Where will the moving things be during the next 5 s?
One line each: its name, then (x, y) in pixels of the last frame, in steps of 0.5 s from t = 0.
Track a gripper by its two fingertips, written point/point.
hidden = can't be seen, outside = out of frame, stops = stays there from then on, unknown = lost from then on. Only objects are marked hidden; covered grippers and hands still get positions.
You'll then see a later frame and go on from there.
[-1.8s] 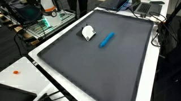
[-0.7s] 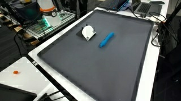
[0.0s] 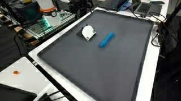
white dough scraper: (89, 33) (89, 33) (89, 33) (89, 33) (89, 32) (89, 32) (90, 33) (91, 33) (90, 32) (90, 31) (90, 28)
gripper: (79, 17)/(90, 13) (80, 20)/(91, 18) (83, 24)/(93, 23) (85, 27)/(95, 26) (86, 28)/(97, 27) (88, 29)/(96, 29) (91, 29)/(94, 29) (93, 29)/(93, 29) (93, 28)/(93, 29) (92, 28)/(92, 28) (92, 25)/(92, 25)

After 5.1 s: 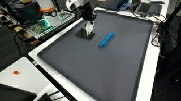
white dough scraper: (90, 27) (93, 19) (101, 17) (108, 19) (111, 23) (111, 23) (111, 24) (113, 26) (114, 28) (114, 29) (115, 31)
gripper: (92, 24)/(92, 24) (93, 17)/(93, 17) (99, 13)/(99, 13) (104, 17)/(104, 17) (107, 22)/(107, 21) (107, 22)/(107, 22) (107, 23)/(107, 22) (109, 24)/(109, 24) (110, 26)/(110, 26) (111, 28)/(111, 28) (111, 29)/(111, 29)

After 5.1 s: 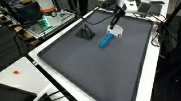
white dough scraper: (115, 31) (114, 31) (112, 32) (111, 31) (111, 29) (112, 28) (113, 28) (112, 30) (111, 31) (110, 32) (109, 33)
gripper: (111, 29)/(111, 29) (111, 30)/(111, 30) (109, 30)/(109, 30) (107, 28)/(107, 28) (107, 27)/(108, 27) (109, 26)/(109, 25) (109, 26)/(109, 26) (108, 28)/(108, 27) (106, 29)/(107, 29) (106, 30)/(106, 30) (105, 31)/(106, 30)

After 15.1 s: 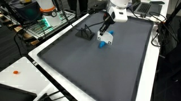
white dough scraper: (105, 38) (105, 38) (104, 38) (104, 38) (104, 37) (105, 36) (107, 32) (105, 28) (102, 23) (97, 25) (94, 28)
gripper: (101, 35)/(101, 35) (100, 36)/(101, 36) (100, 36)/(100, 36) (100, 36)/(100, 36) (100, 35)/(100, 34) (101, 34)/(101, 34) (102, 30)/(103, 30) (103, 22)/(104, 22) (100, 19)/(101, 19) (96, 21)/(96, 21) (93, 24)/(94, 24)

